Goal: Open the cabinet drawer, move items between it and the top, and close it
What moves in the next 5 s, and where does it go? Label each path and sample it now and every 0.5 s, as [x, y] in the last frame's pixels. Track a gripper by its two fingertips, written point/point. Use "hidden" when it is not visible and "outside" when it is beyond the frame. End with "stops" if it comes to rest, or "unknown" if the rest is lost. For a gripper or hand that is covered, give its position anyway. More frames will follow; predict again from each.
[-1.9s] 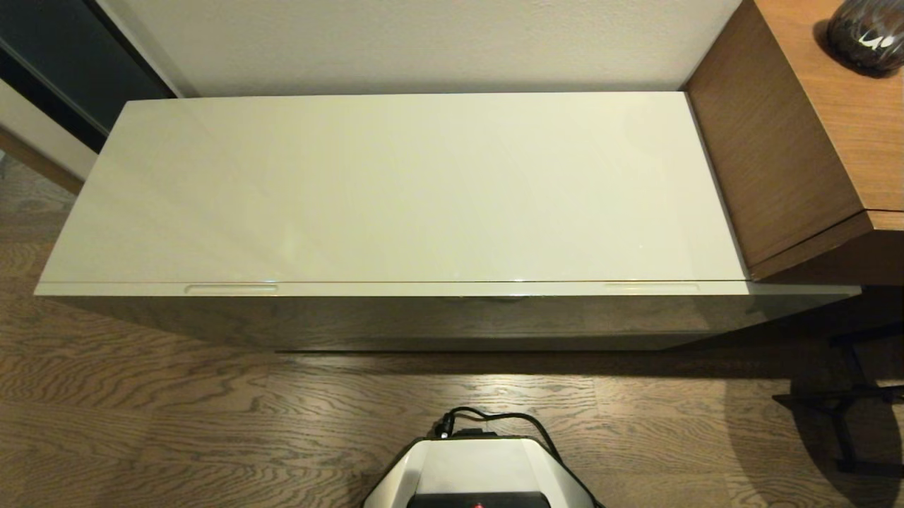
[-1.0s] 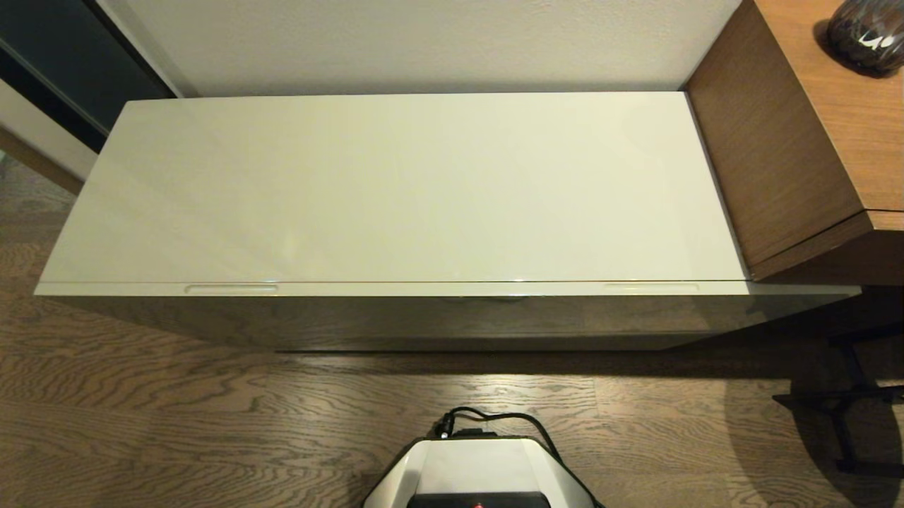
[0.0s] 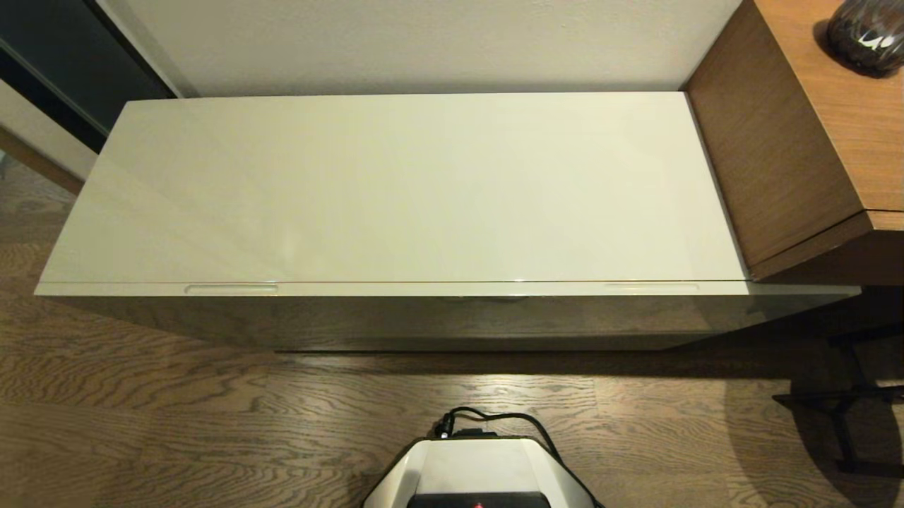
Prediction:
glossy cabinet drawer: [449, 306] [449, 306] [449, 306] [449, 306] [449, 306] [449, 306] [449, 306] [449, 306] [449, 306] [449, 310] [446, 325]
right gripper: outside outside outside outside [896, 267]/[896, 274] [759, 278]/[758, 285] [668, 267]/[666, 274] [654, 267]/[651, 274] [654, 278]/[651, 285] [656, 290]/[655, 296] [672, 329]/[671, 336]

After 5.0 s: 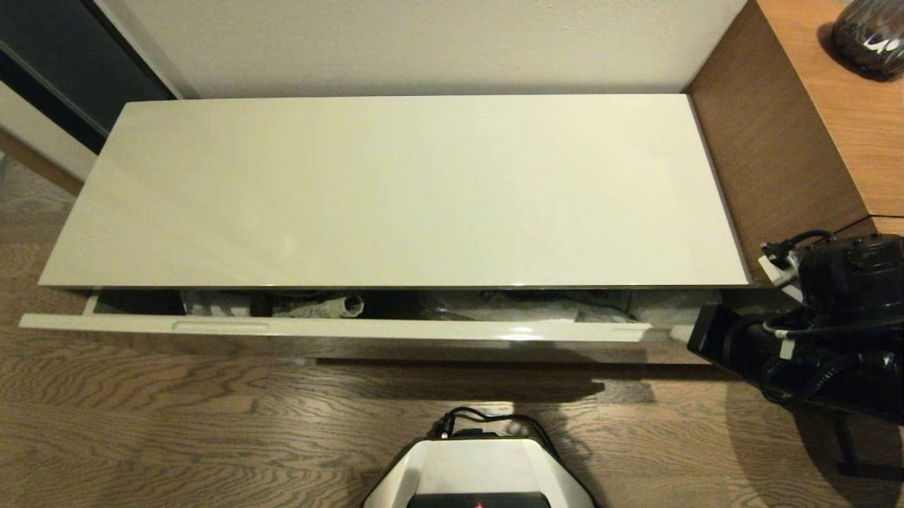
glossy cabinet drawer: [446, 325] [443, 367] [447, 394] stops
green denim shorts: [308, 291] [292, 359] [285, 418] [284, 426] stops
right gripper: [672, 329]/[671, 336] [751, 405]/[750, 413] outside outside outside outside outside outside outside outside outside

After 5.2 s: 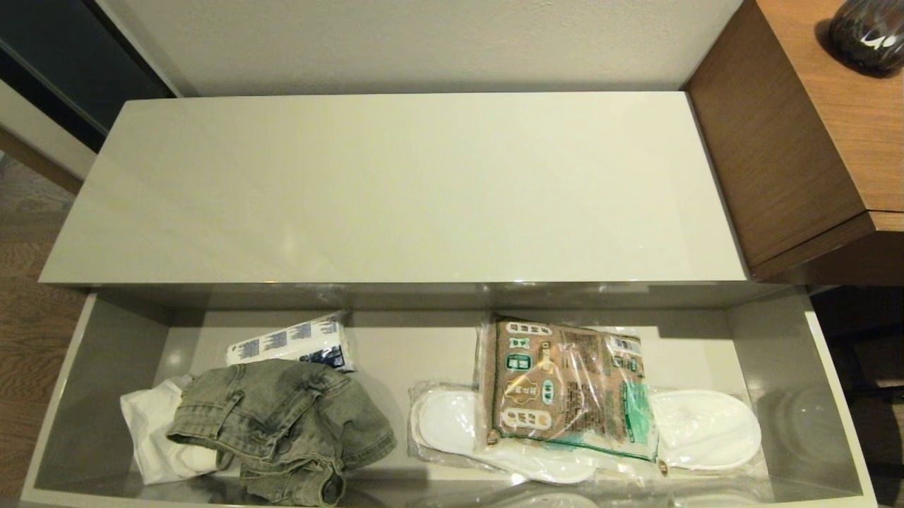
left gripper: outside outside outside outside outside outside outside [256, 398]/[252, 407] [307, 433]/[303, 442] [311, 432]/[307, 442] [330, 449]/[326, 458]

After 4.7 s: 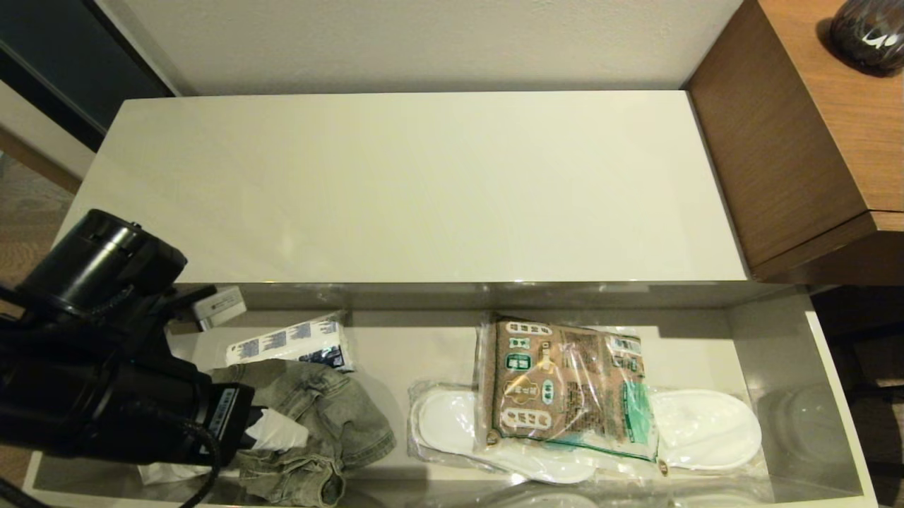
green denim shorts: [284, 426] [284, 426] [284, 426] [284, 426] [284, 426] [283, 429] [284, 434] [285, 440] stops
left gripper: [308, 432]/[304, 442] [341, 457]/[337, 467] [326, 466]/[322, 476] [308, 401]/[306, 409] [277, 368]/[277, 380] [272, 374]/[274, 395] [277, 387]/[281, 411] [283, 401]/[288, 426] [285, 412]/[290, 437] [283, 417]/[288, 441] [270, 417]/[273, 439]

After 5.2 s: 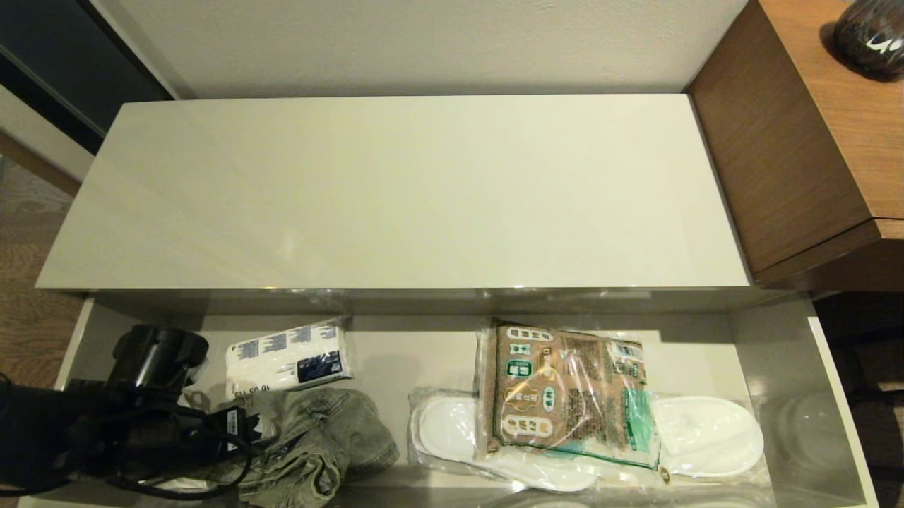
green denim shorts: [284, 446] [284, 446] [284, 446] [284, 446] [284, 446] [284, 446] [284, 446] [284, 446] [284, 446] [285, 446] [267, 425]
left gripper: [260, 415]/[261, 437] [255, 398]/[254, 414] [263, 408]/[261, 419] [286, 401]/[290, 430] [297, 406]/[303, 438] [301, 409]/[307, 438] [304, 415]/[308, 435] [301, 421]/[302, 430] [301, 422]/[302, 430] [293, 421]/[294, 429] [248, 397]/[248, 406]

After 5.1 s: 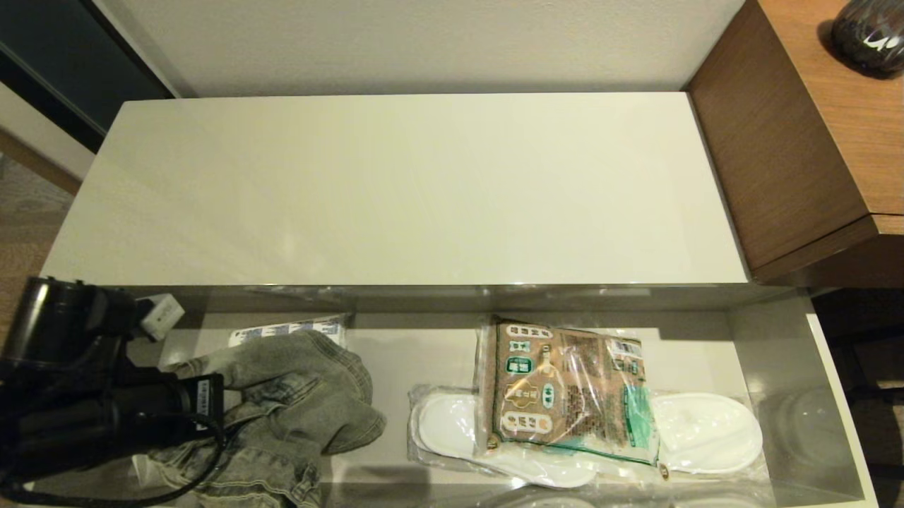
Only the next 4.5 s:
green denim shorts: [264, 422] [170, 381] [204, 296] [298, 190] [324, 163] stops
left gripper: [242, 394]/[242, 402] [124, 338]/[124, 347] [169, 249]/[169, 259] [299, 153]/[299, 162] [349, 150]/[349, 158] [330, 152]/[330, 170] [305, 157]/[304, 170] [226, 240]/[225, 250] outside outside

